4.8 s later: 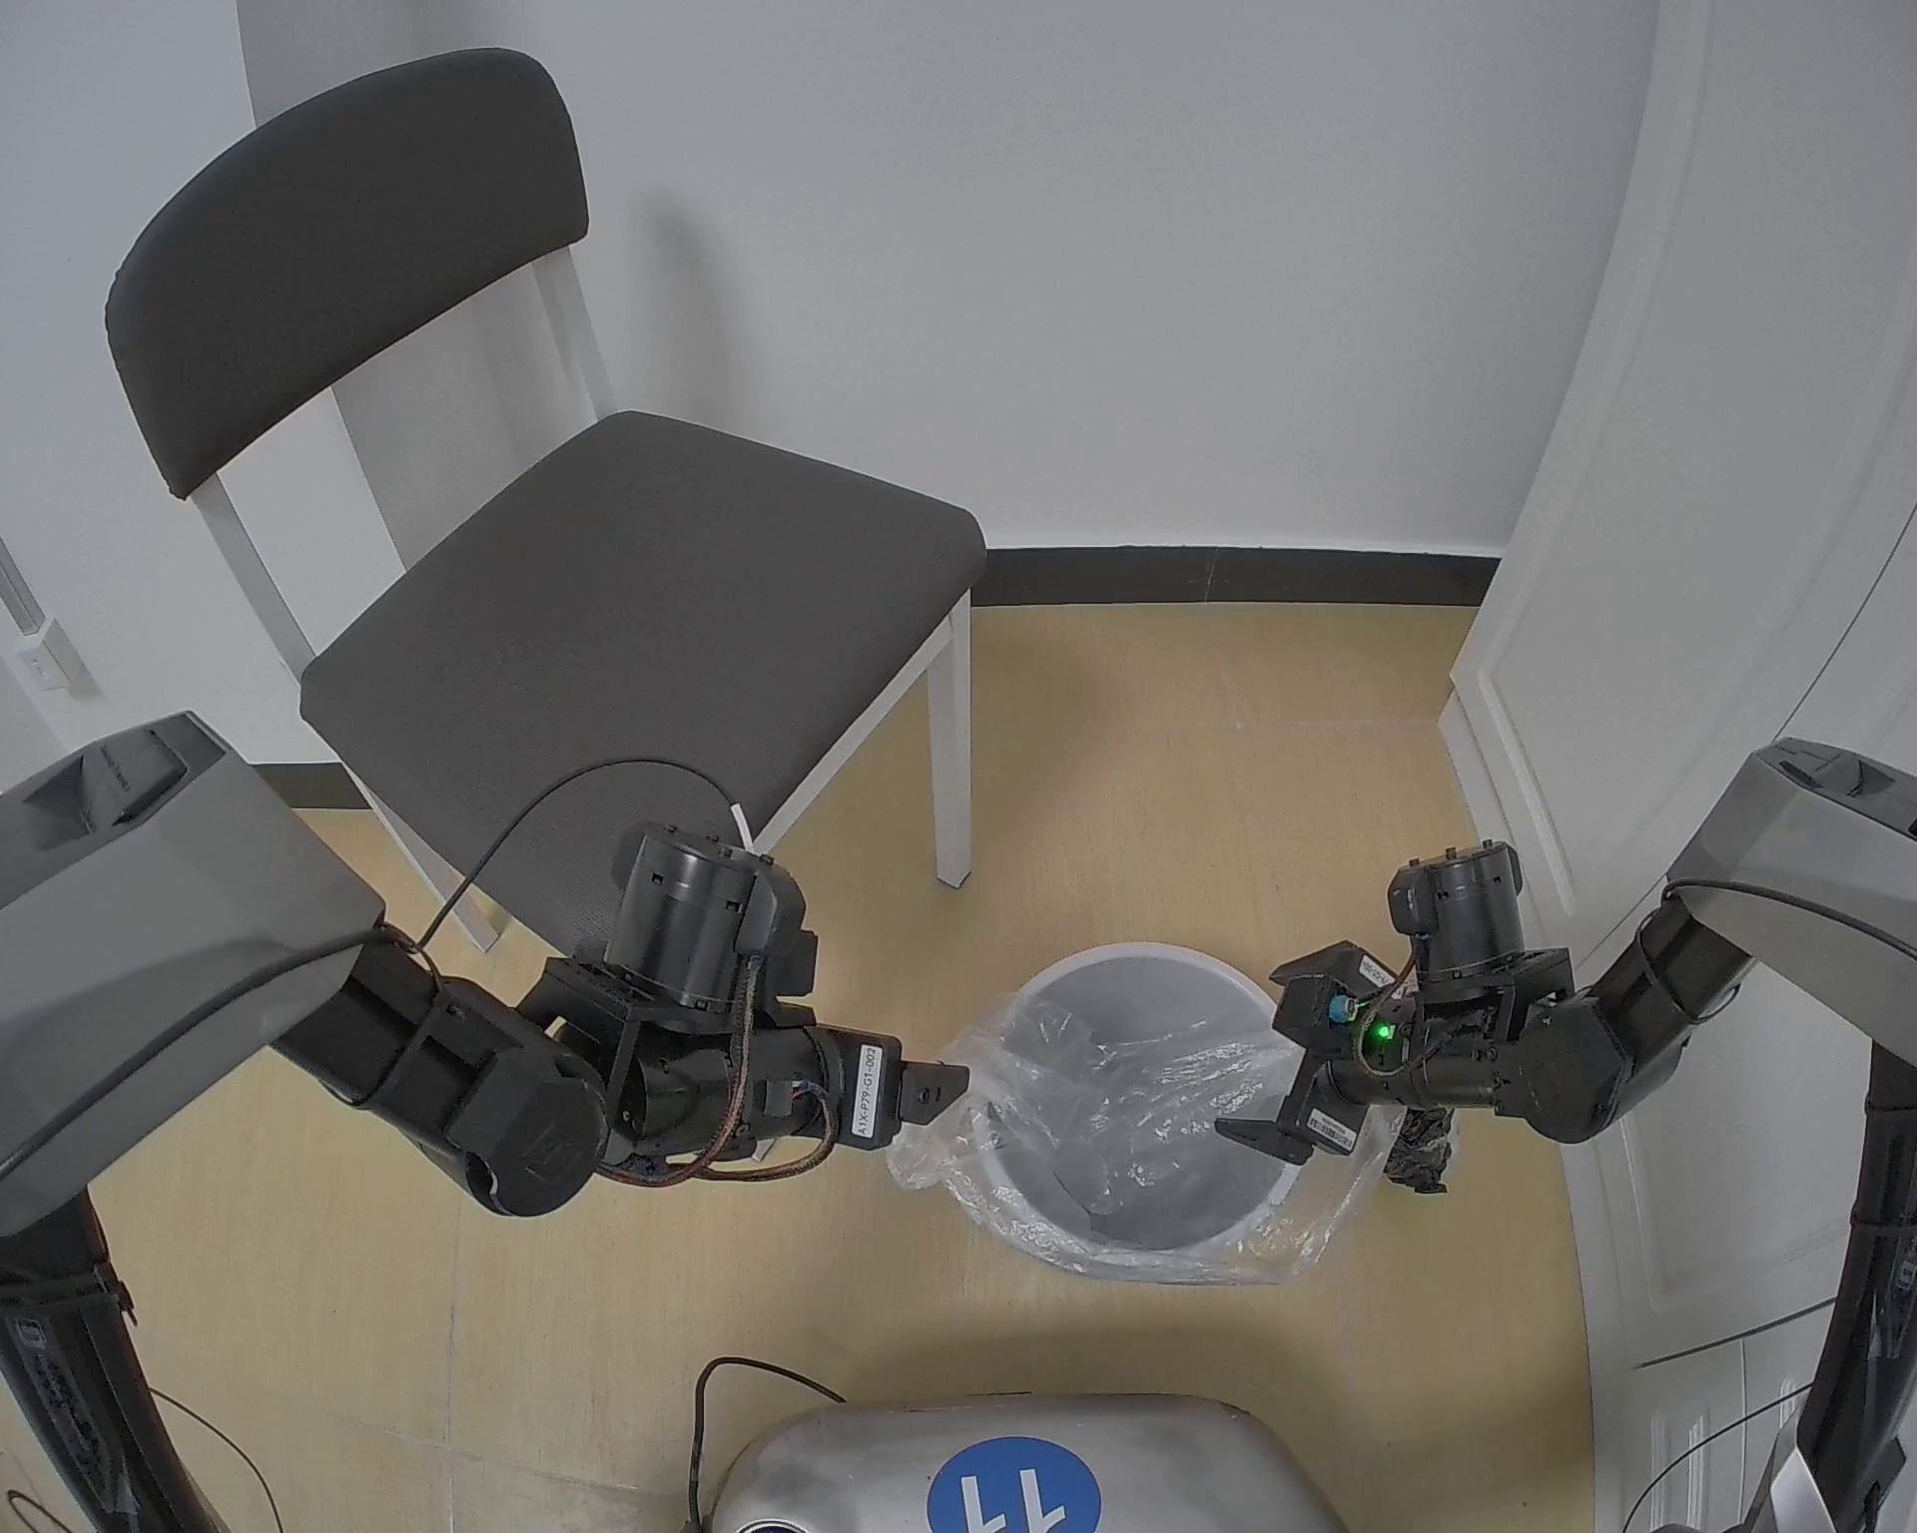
clear plastic trash bag: (1144, 1138) (1144, 1134) (1143, 1114) (1140, 1092) (1139, 1090) (1143, 1090) (1140, 1089) (1139, 1087) (1138, 1106) stops
robot's left gripper: (805, 1052)/(957, 1082) (806, 1051)/(957, 1080) (805, 1049)/(957, 1078) (803, 1043)/(955, 1071) (817, 1029)/(968, 1056) (876, 1072)/(1022, 1109) (845, 1007)/(981, 1006) (852, 976)/(982, 954) (838, 1029)/(966, 1010) (810, 1041)/(945, 1025) (787, 1099)/(931, 1095)
robot's right gripper: (1225, 1124)/(1277, 985) (1231, 1091)/(1246, 1050) (1255, 994)/(1258, 988) (1241, 909)/(1246, 904) (1223, 913)/(1320, 848) (1234, 955)/(1340, 889) (1264, 936)/(1370, 877) (1283, 960)/(1388, 912) (1289, 993)/(1392, 953) (1310, 961)/(1416, 924) (1328, 1064)/(1437, 1017)

